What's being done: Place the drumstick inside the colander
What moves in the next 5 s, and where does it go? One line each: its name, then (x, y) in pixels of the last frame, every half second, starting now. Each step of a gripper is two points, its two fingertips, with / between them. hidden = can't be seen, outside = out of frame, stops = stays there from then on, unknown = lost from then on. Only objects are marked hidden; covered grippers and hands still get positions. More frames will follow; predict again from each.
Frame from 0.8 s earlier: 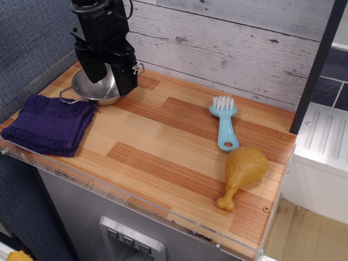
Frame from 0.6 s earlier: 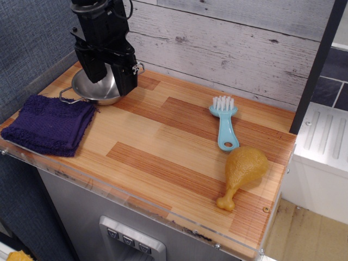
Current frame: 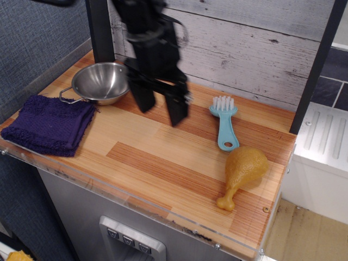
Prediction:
yellow toy chicken drumstick: (243, 173) (243, 173) (243, 173) (246, 174) (251, 175) (222, 151) (154, 120) (113, 106) (92, 92) (94, 89) (96, 88)
black robot gripper: (146, 111)/(176, 125) (202, 141)/(238, 165) (201, 157)/(239, 186) (207, 174)/(238, 200) (216, 192)/(238, 211) (193, 171)/(207, 182) (128, 136)/(137, 141) (86, 121)/(96, 125) (64, 105)/(74, 109) (69, 101)/(79, 104) (80, 98)/(99, 101)

